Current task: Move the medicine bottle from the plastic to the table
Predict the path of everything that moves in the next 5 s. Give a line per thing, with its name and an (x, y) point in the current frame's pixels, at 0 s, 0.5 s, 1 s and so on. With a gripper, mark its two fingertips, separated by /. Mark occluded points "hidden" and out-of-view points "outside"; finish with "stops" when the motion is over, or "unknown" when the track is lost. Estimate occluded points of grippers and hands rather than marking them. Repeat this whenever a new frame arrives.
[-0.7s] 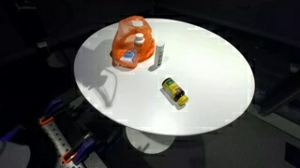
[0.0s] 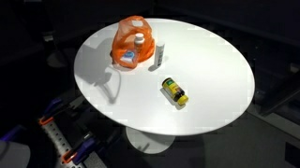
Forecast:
gripper: (51, 52)/(39, 44) (78, 31)/(65, 26) (110, 16)/(96, 12) (133, 22)/(118, 17) (138, 24)/(124, 18) (141, 29)/(126, 24) (144, 37)/(129, 31) (146, 40)/(131, 35) (146, 38)/(131, 35) (144, 39)/(133, 37) (143, 37)/(136, 36)

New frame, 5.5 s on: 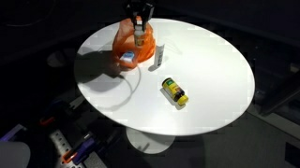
white medicine bottle with orange label: (139, 36) (146, 24) (160, 18) (170, 30) (171, 43) (170, 57) (170, 70) stops
gripper: (144, 30)/(136, 29) (150, 17)/(142, 15) (166, 10)/(157, 7) (177, 23)/(169, 19) (177, 42)/(170, 37) (175, 58)/(169, 52) (175, 67)/(170, 61) (178, 66)/(165, 54) (166, 52)/(152, 41) (147, 35)/(130, 27) (133, 12)/(116, 8)

